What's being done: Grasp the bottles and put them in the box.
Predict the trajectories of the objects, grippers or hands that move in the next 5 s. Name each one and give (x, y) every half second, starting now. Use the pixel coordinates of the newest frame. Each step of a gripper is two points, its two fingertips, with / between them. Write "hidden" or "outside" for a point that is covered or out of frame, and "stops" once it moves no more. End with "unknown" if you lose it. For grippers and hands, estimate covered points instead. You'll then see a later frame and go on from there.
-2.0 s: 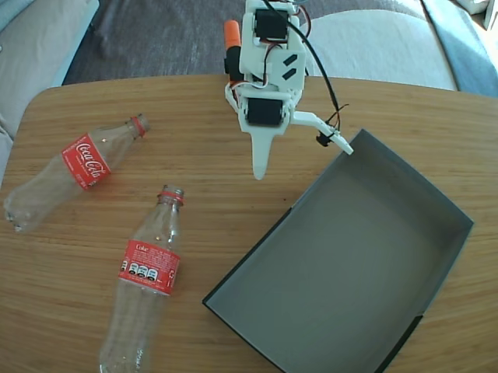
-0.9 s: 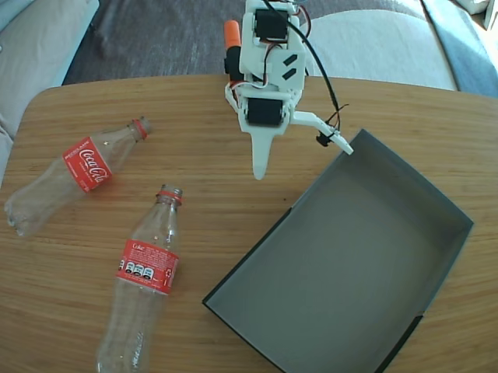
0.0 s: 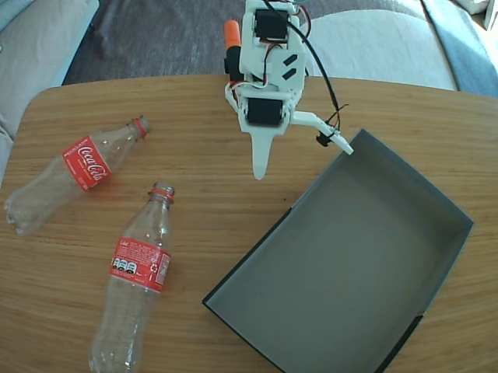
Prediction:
clear Coca-Cola bottle: (134, 283) (138, 284) (138, 284) (138, 284) (138, 284) (139, 284) (140, 285) stops
gripper: (261, 177)/(261, 177) (261, 176)/(261, 176) (261, 169)/(261, 169) (255, 206)/(255, 206) (215, 207)/(216, 207) (173, 176)/(204, 186) (162, 168)/(200, 185) (149, 180)/(186, 195) (138, 196)/(174, 211) (150, 209)/(190, 220) (160, 208)/(199, 218)

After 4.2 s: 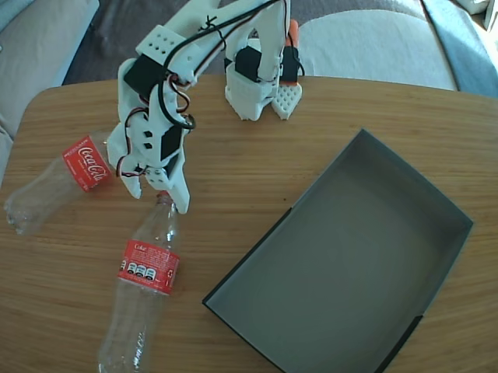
clear Coca-Cola bottle: (143, 286) (143, 287) (143, 288) (143, 288) (143, 288) (139, 288) (133, 286) (126, 283) (107, 271) (91, 259) (112, 248)
gripper: (141, 201)/(178, 214) (157, 211)/(197, 221) (163, 206)/(202, 216) (162, 210)/(200, 221) (162, 211)/(198, 222) (151, 215)/(187, 227) (148, 213)/(167, 220) (149, 214)/(163, 219) (153, 205)/(167, 210) (154, 194)/(165, 206) (211, 188)/(225, 200)

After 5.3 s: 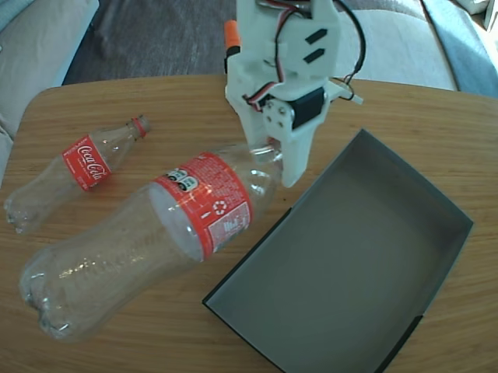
clear Coca-Cola bottle: (146, 241) (216, 237) (286, 234) (324, 234) (320, 240) (316, 246) (319, 256) (332, 273) (338, 281) (333, 276) (326, 270)
gripper: (258, 173)/(273, 185) (354, 151)/(372, 159) (369, 147)/(384, 157) (382, 150)/(397, 157) (382, 163)/(397, 171) (373, 176)/(387, 184) (368, 177)/(382, 186) (365, 181)/(395, 201) (350, 192)/(377, 217) (249, 203)/(265, 216) (143, 186)/(145, 189)

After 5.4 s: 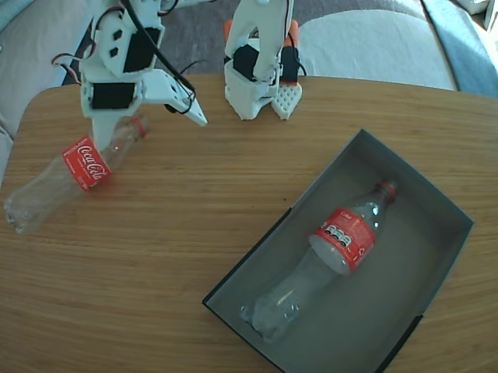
gripper: (97, 145)/(98, 148) (78, 115)/(79, 118) (77, 129)/(78, 132) (85, 127)/(86, 129) (101, 122)/(102, 124) (117, 126)/(118, 128) (124, 127)/(125, 129) (124, 125)/(136, 148) (116, 128)/(132, 162) (114, 124)/(130, 157) (121, 127)/(138, 159)

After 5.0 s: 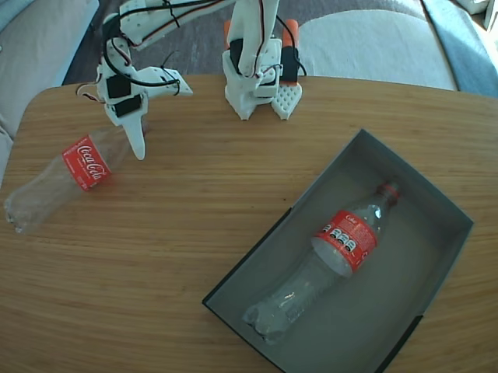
clear Coca-Cola bottle: (73, 176) (74, 176) (73, 176) (74, 176) (73, 175) (69, 166) (60, 166) (43, 170) (16, 168) (27, 199) (39, 230)
gripper: (121, 127)/(138, 159) (129, 133)/(147, 164) (132, 135)/(150, 165) (133, 137)/(144, 156) (137, 138)/(150, 158) (141, 140)/(148, 151) (132, 142)/(139, 153) (117, 152)/(123, 164) (99, 178)/(101, 192) (103, 206)/(105, 221) (146, 224)/(154, 239)

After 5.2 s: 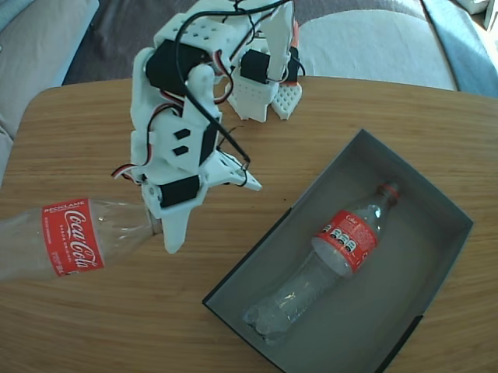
clear Coca-Cola bottle: (44, 242) (99, 232) (220, 248) (334, 262) (356, 268) (376, 278) (396, 288) (397, 294) (392, 294) (373, 297) (376, 301)
gripper: (158, 230)/(168, 246) (232, 220)/(244, 235) (340, 203)/(360, 211) (414, 168)/(436, 171) (427, 179)/(447, 183) (445, 197)/(464, 202) (455, 203)/(471, 209) (450, 215)/(466, 221) (448, 217)/(464, 223) (437, 229)/(474, 250) (413, 262)/(430, 276)

